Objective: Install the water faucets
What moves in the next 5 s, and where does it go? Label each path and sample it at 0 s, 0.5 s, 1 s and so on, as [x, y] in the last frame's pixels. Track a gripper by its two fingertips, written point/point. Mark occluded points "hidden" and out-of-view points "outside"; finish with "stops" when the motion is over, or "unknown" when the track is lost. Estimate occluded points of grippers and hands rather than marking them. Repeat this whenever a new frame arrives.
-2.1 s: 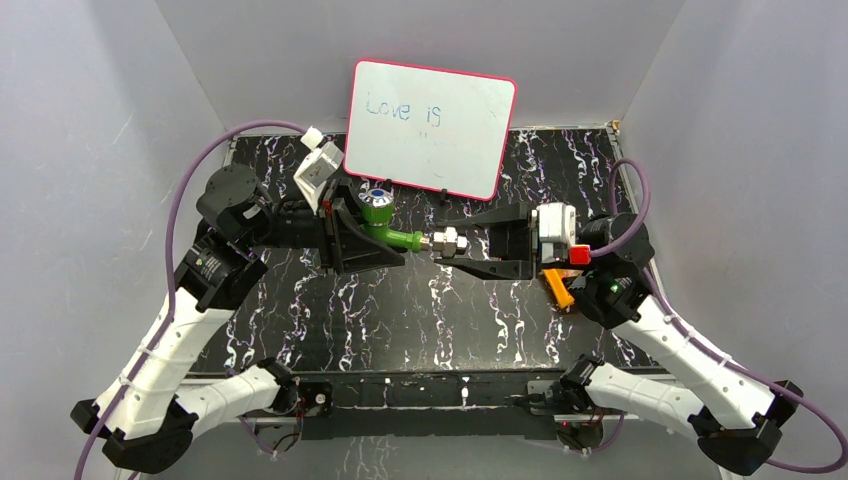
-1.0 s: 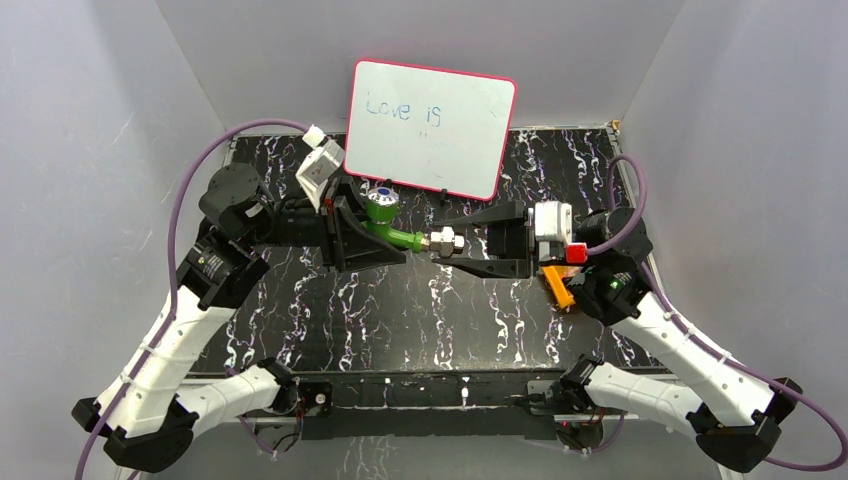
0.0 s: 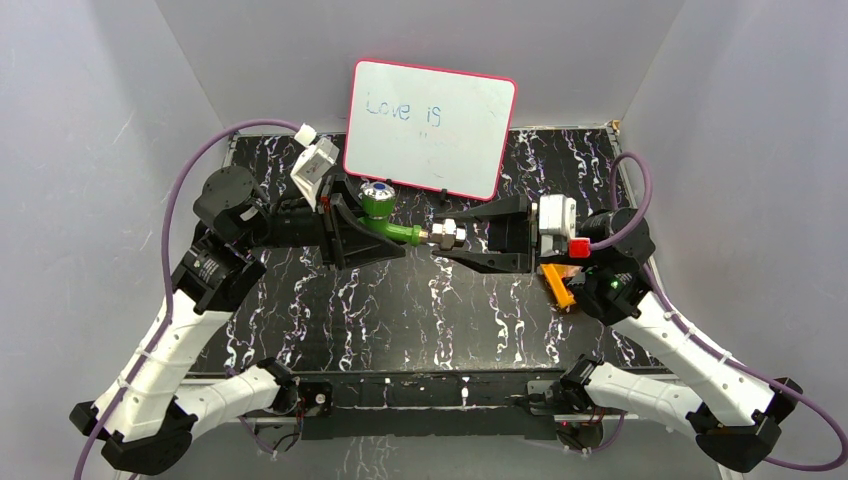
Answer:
green faucet with chrome knob: [388, 220] [387, 219] [386, 217] [381, 218] [376, 219] stops
silver hex fitting: [448, 235] [445, 234] [443, 233] [438, 235] [433, 237] [433, 234] [432, 230] [431, 233] [431, 237] [432, 232] [432, 226]
robot's right gripper: [434, 248]/[436, 217] [431, 246]/[433, 216] [428, 247]/[430, 217] [423, 252]/[424, 221] [415, 251]/[418, 219] [414, 248]/[419, 217] [412, 240]/[417, 209] [412, 249]/[415, 218] [412, 251]/[414, 220] [412, 246]/[415, 217] [412, 239]/[415, 214]

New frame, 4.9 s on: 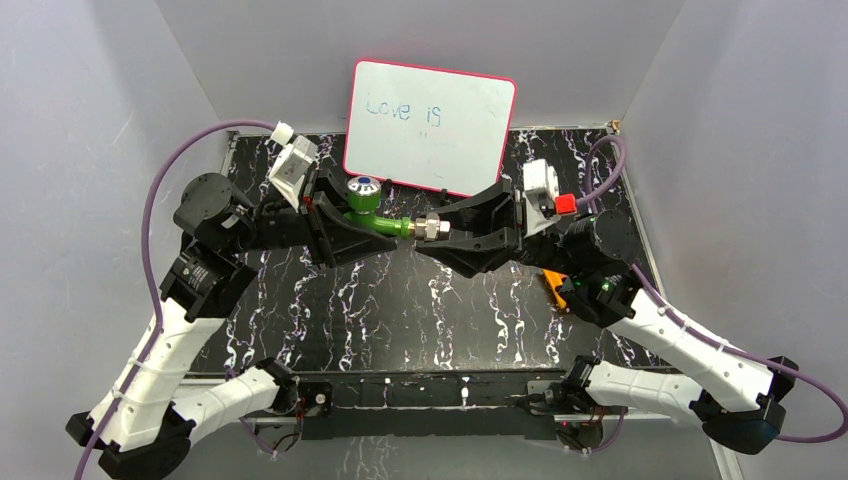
green faucet with chrome knob: [375, 215] [374, 211] [373, 209] [369, 214] [364, 226] [360, 236] [363, 241] [366, 246] [368, 250] [362, 237] [362, 224]
silver hex fitting: [432, 228] [431, 222] [430, 218] [426, 218] [419, 223] [414, 227] [416, 230] [419, 246] [421, 290] [481, 371] [510, 392]
robot's left gripper: [400, 235]/[400, 243] [400, 230]/[400, 238] [398, 226]/[399, 235] [394, 230]/[395, 240] [388, 233]/[390, 245] [383, 234]/[386, 247] [385, 235]/[387, 247] [387, 236]/[389, 248] [387, 240]/[389, 252] [380, 236]/[384, 248] [375, 222]/[380, 229]
robot's right gripper: [412, 242]/[415, 216] [412, 234]/[414, 213] [411, 226]/[412, 213] [407, 228]/[409, 218] [402, 231]/[404, 223] [399, 235]/[402, 229] [404, 236]/[408, 232] [406, 237]/[410, 234] [407, 231]/[414, 226] [423, 223]/[442, 216] [440, 252]/[476, 246]

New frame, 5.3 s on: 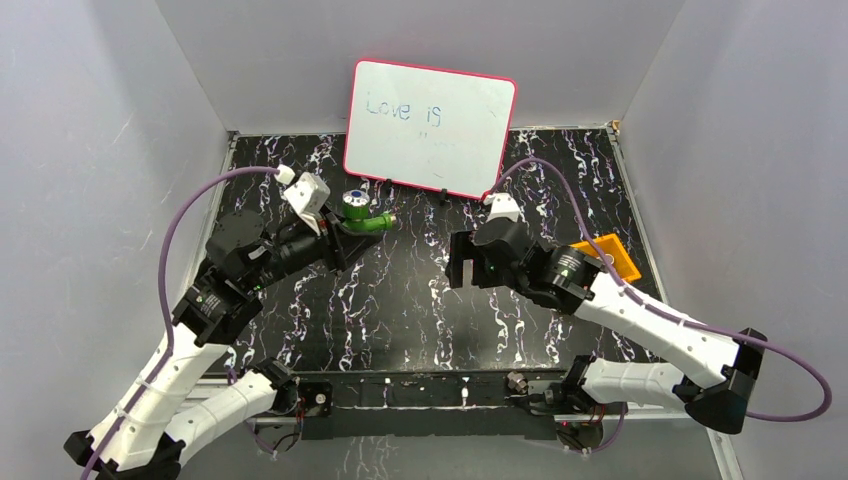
green faucet with chrome knob: [364, 217] [380, 231] [390, 241] [391, 245] [390, 242] [388, 238] stops
robot's left gripper: [376, 227]/[382, 234] [396, 245]/[399, 252] [405, 261]/[405, 269] [407, 262]/[406, 270] [407, 261]/[406, 269] stops
robot's right gripper: [448, 270]/[487, 266] [439, 270]/[461, 246] [422, 270]/[430, 225] [411, 268]/[414, 238] [410, 268]/[412, 240] [411, 260]/[412, 244] [410, 254]/[411, 238] [409, 254]/[410, 239] [406, 269]/[412, 228] [400, 262]/[404, 229] [401, 256]/[403, 240]

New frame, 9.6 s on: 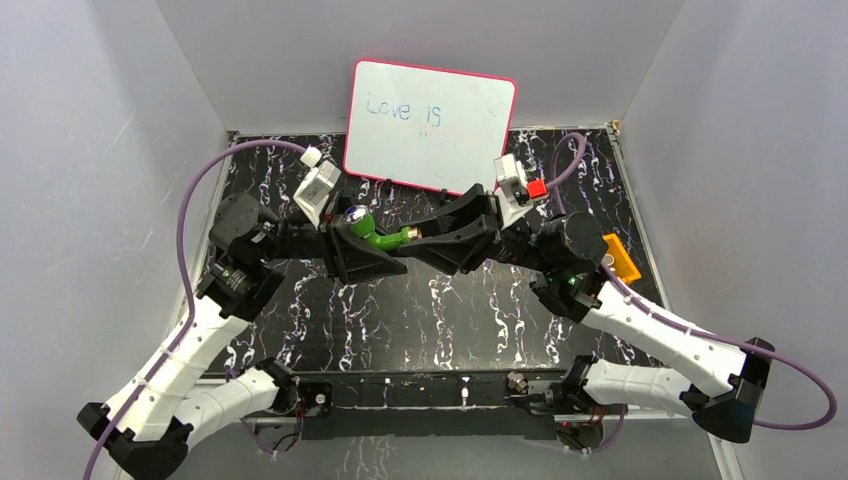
robot's right gripper: [398, 242]/[398, 227] [401, 246]/[403, 226] [399, 254]/[402, 226] [398, 247]/[399, 232] [398, 250]/[399, 235] [401, 240]/[402, 226] [403, 238]/[403, 223] [398, 237]/[399, 223] [402, 251]/[404, 222] [415, 248]/[417, 227] [410, 244]/[411, 230]

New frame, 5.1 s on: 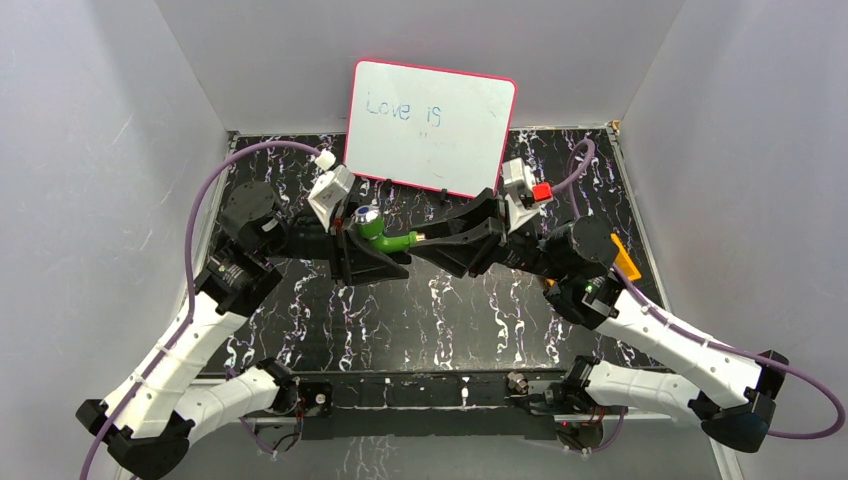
robot's right gripper: [408, 244]/[409, 230] [404, 244]/[405, 230] [399, 259]/[400, 233] [396, 254]/[397, 239] [402, 250]/[403, 236] [399, 246]/[401, 231] [396, 245]/[396, 230] [397, 242]/[398, 227] [396, 244]/[396, 229] [392, 243]/[392, 228] [421, 255]/[429, 222]

